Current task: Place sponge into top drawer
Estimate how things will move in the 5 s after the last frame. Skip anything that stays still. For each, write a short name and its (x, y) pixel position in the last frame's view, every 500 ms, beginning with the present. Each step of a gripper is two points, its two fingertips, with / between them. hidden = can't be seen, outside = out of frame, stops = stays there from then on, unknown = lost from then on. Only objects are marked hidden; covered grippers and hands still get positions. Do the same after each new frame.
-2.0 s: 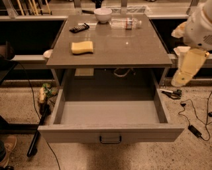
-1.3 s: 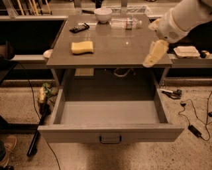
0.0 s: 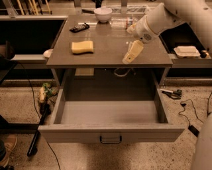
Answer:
robot gripper with yellow fingers: (125, 62)/(128, 30) (113, 61)/(118, 32) (104, 59)/(109, 31) (97, 57)/(103, 30) (93, 56)/(100, 31) (90, 56)/(98, 32) (87, 57)/(95, 34) (86, 57)/(92, 36) (86, 53)/(87, 41) (85, 53)/(85, 43) (90, 52)/(90, 42)

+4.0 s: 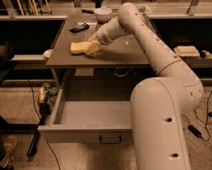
yellow sponge: (81, 48) (79, 48) (84, 47) (92, 46) (99, 50) (105, 56) (110, 62) (112, 79) (111, 84) (112, 89) (111, 95)
robot gripper with yellow fingers: (86, 53)/(87, 41) (85, 53)/(85, 43) (90, 52)/(90, 42) (98, 51)/(99, 40) (105, 55)/(106, 44) (111, 61)/(111, 49) (116, 68)/(117, 55) (118, 84)/(118, 72) (117, 89)/(118, 77) (117, 93)/(118, 82) (116, 100)/(118, 90)

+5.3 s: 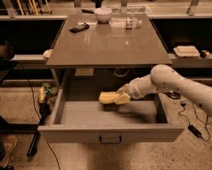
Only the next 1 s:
robot gripper with yellow fingers: (115, 101)/(117, 92) (115, 102)/(119, 90) (115, 105)/(124, 84)

